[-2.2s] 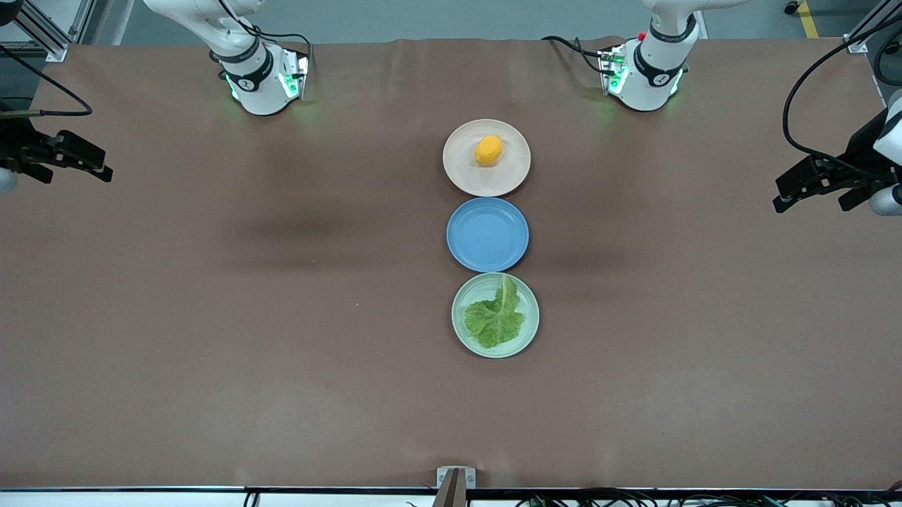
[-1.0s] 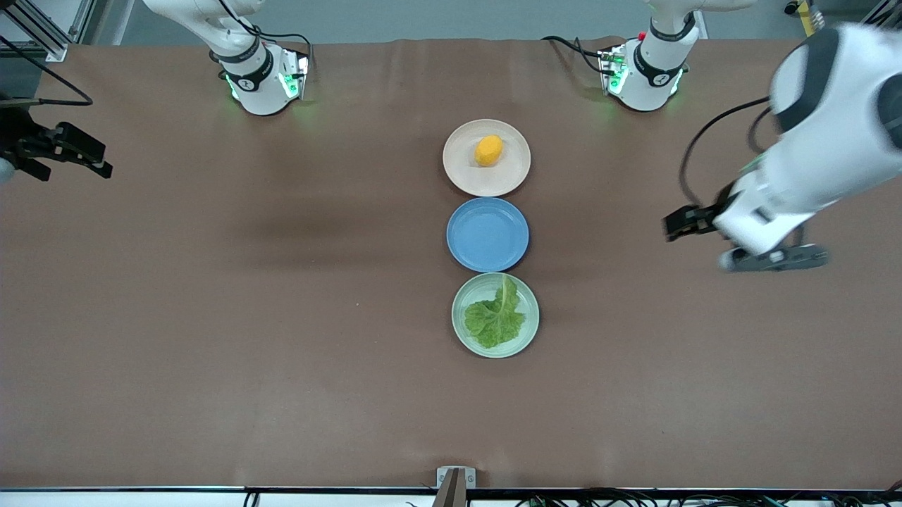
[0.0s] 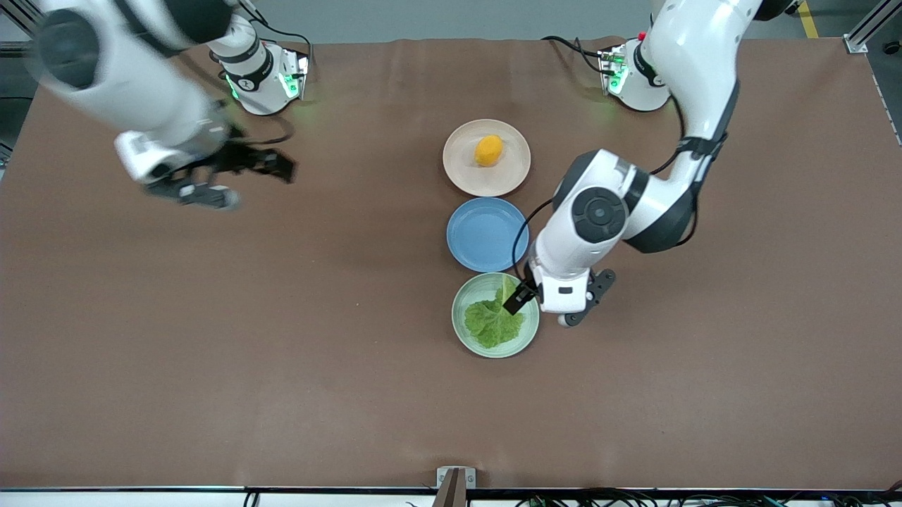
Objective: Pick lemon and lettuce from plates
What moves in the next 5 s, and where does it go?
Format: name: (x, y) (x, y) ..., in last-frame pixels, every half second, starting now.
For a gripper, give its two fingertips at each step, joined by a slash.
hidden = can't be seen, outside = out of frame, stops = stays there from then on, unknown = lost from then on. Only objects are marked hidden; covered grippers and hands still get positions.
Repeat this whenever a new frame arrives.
yellow lemon: (488, 151) (488, 151) (488, 151) (488, 151) (487, 152) (485, 157) (457, 180) (349, 229) (291, 250) (250, 263) (249, 260)
green lettuce leaf: (495, 315) (495, 315) (495, 315) (495, 315) (495, 315) (495, 315) (495, 315) (504, 313) (560, 296) (628, 275) (640, 269)
robot's left gripper: (512, 306)/(539, 276) (484, 329)/(500, 296) (478, 331)/(494, 299) (477, 326)/(491, 299) (479, 322)/(489, 303) (482, 317)/(485, 310) (483, 316)/(484, 314) (490, 314)/(491, 311) (566, 300)/(567, 298) (624, 277)/(625, 275) (634, 268)/(635, 266)
robot's right gripper: (243, 170)/(290, 178) (387, 131)/(427, 146) (452, 132)/(483, 149) (469, 135)/(498, 151) (474, 144)/(501, 159) (479, 151)/(497, 161) (455, 173)/(478, 182) (336, 231)/(362, 235) (243, 264)/(269, 263) (237, 267)/(261, 265) (237, 265)/(260, 261)

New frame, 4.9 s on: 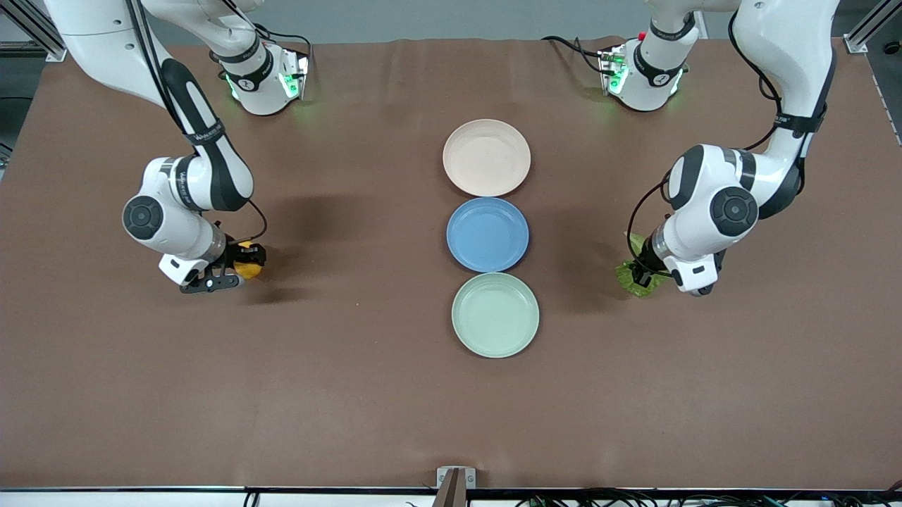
robot's left gripper: (634, 269)/(635, 267) (636, 266)/(637, 264) (635, 269)/(638, 260) (641, 290)/(654, 259) (655, 283)/(690, 270) (716, 244)/(761, 242) (764, 203)/(817, 204) (772, 191)/(829, 194) (771, 191)/(828, 194) (778, 191)/(837, 194) (791, 190)/(853, 193)
robot's right gripper: (236, 266)/(259, 262) (241, 262)/(264, 259) (246, 260)/(272, 257) (228, 266)/(263, 261) (156, 264)/(197, 260) (95, 255)/(146, 251) (89, 244)/(142, 239) (71, 216)/(125, 212) (60, 189)/(116, 186) (68, 168)/(123, 166) (64, 159)/(121, 157)

